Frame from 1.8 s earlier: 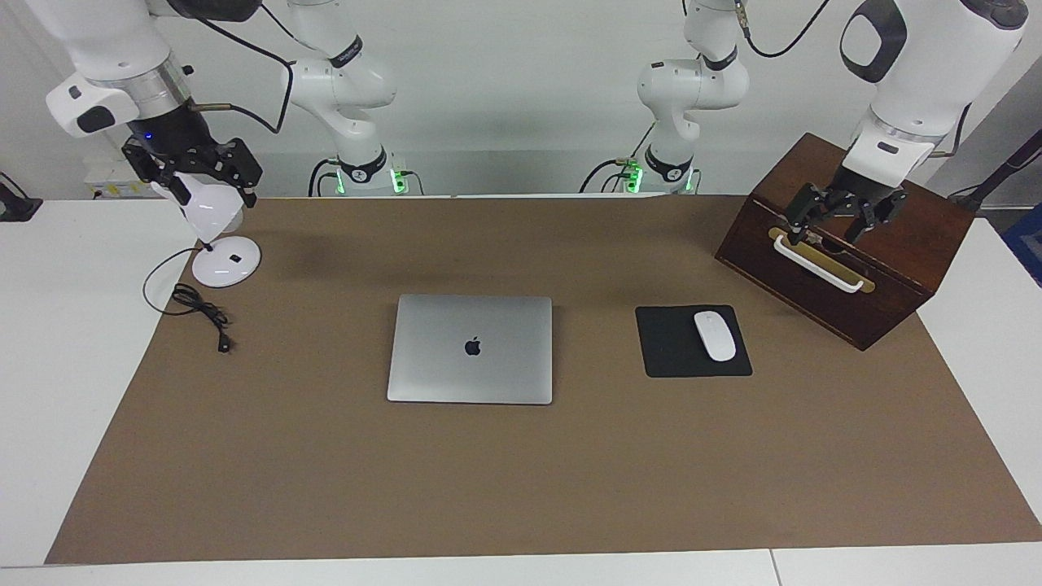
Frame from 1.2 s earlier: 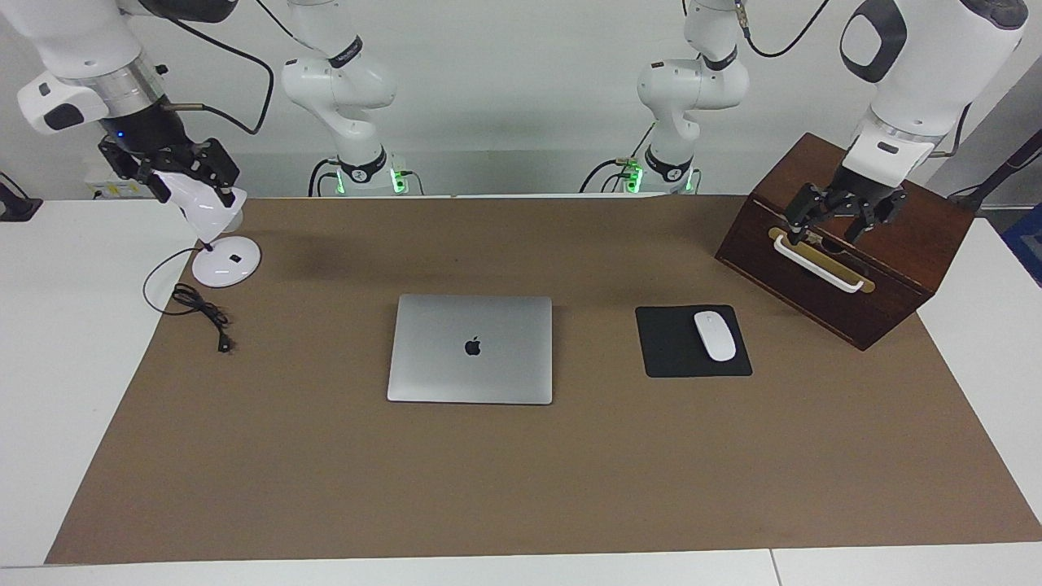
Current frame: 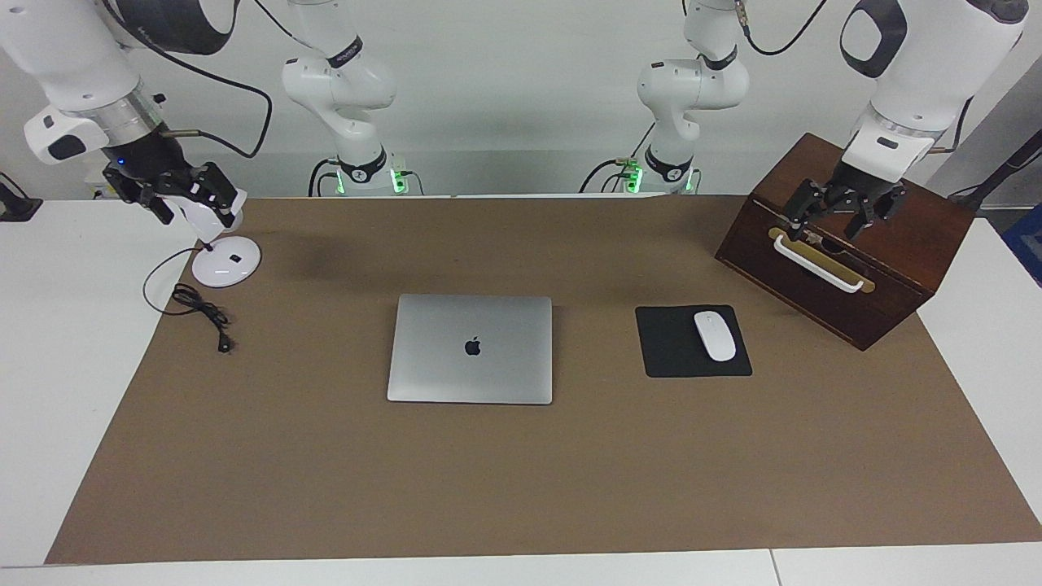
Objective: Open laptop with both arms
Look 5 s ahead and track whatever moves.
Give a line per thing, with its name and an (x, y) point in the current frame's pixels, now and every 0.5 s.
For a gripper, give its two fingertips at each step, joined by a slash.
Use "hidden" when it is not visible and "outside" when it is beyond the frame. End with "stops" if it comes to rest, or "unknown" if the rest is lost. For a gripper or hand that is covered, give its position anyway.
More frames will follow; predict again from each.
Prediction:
robot's left gripper: (796, 236)/(848, 234) (795, 237)/(845, 235) (817, 241)/(821, 241) (785, 259)/(785, 259) (700, 277)/(700, 277) (653, 274)/(654, 274) (622, 282)/(622, 282) (593, 297)/(593, 297) (567, 294)/(567, 294) (552, 302)/(552, 302) (548, 309)/(548, 309)
robot's right gripper: (170, 220)/(227, 223) (212, 241)/(258, 245) (267, 247)/(303, 258) (296, 258)/(324, 270) (329, 263)/(349, 276) (367, 277)/(384, 290) (413, 277)/(423, 288) (439, 274)/(446, 287) (444, 281)/(451, 295) (444, 283)/(452, 298) (446, 288)/(454, 303)

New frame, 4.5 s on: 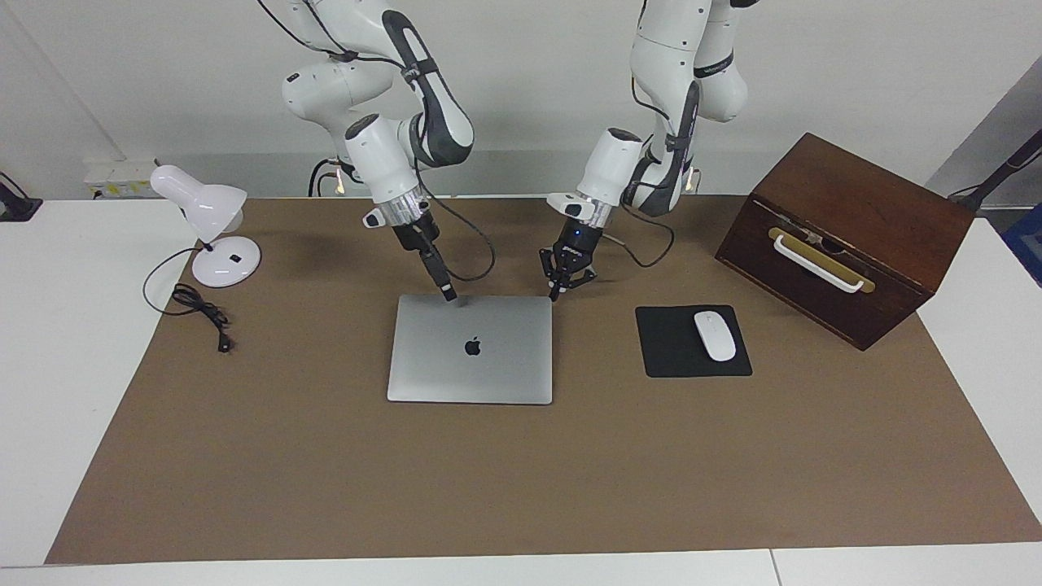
robot's right gripper: (444, 283)/(452, 298) (446, 288)/(454, 303) (446, 290)/(454, 306) (446, 293)/(453, 309) (446, 294)/(454, 310) (448, 295)/(454, 311) (448, 297)/(455, 313) (460, 296)/(467, 313) (454, 311)/(459, 328) (456, 318)/(460, 332) (442, 346)/(448, 356)

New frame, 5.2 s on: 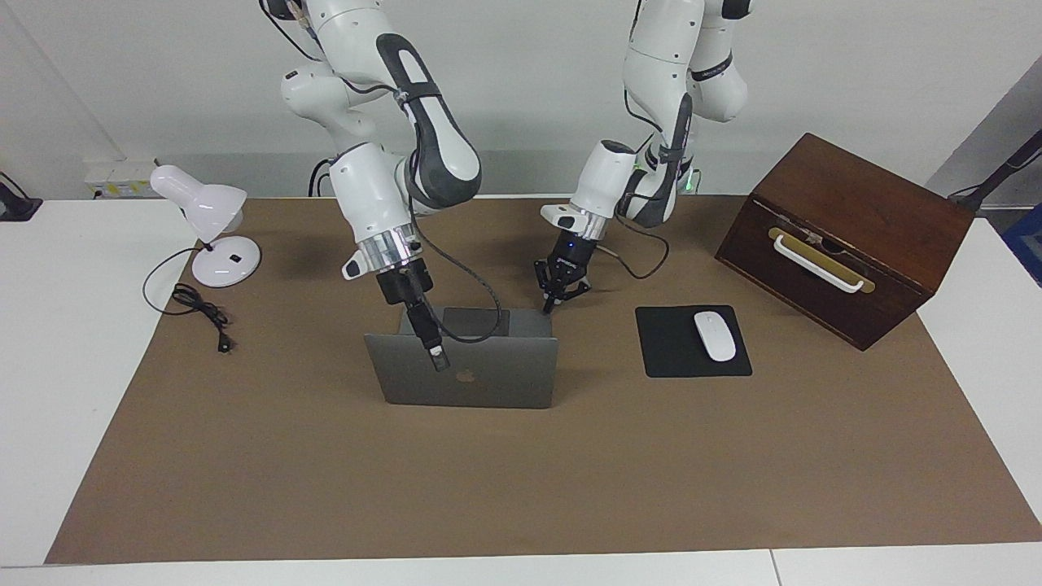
robot's left gripper: (547, 314)/(547, 314) (547, 314)/(547, 314) (547, 314)/(547, 314) (547, 314)/(547, 314) (549, 314)/(549, 314) (553, 312)/(554, 312) (565, 307)/(565, 307) (587, 296)/(587, 296) (634, 271)/(635, 271) (683, 254)/(692, 256) (726, 243)/(765, 247)
robot's right gripper: (437, 356)/(444, 366) (431, 367)/(438, 376) (470, 350)/(476, 360) (471, 313)/(472, 310) (424, 305)/(437, 280) (371, 318)/(408, 297) (347, 296)/(399, 289) (277, 217)/(331, 223) (232, 195)/(288, 200) (197, 217)/(258, 217) (208, 222)/(266, 222)

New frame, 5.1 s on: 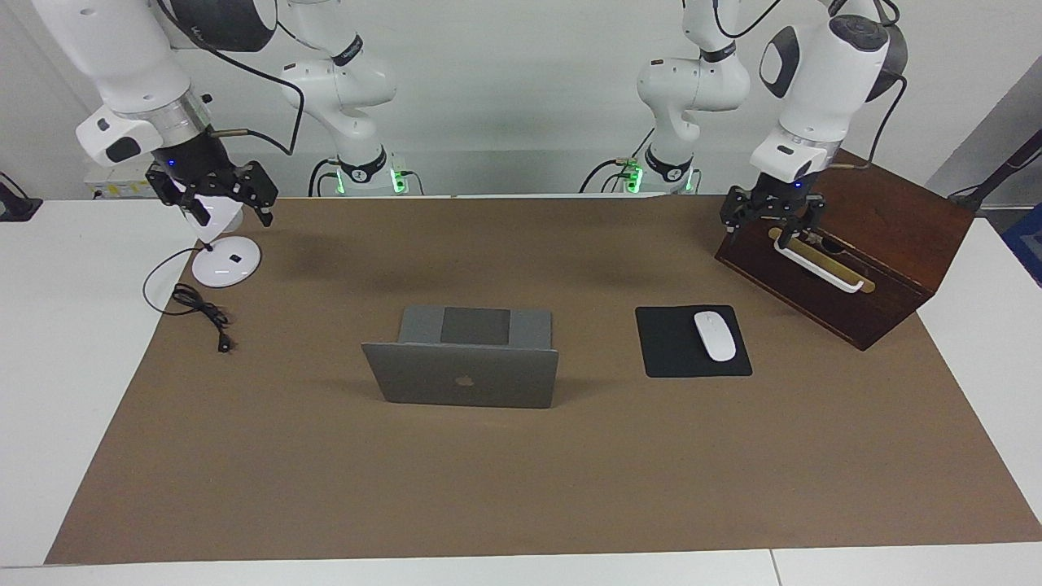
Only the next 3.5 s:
robot's left gripper: (735, 241)/(781, 244) (774, 237)/(825, 235) (800, 222)/(855, 219) stops

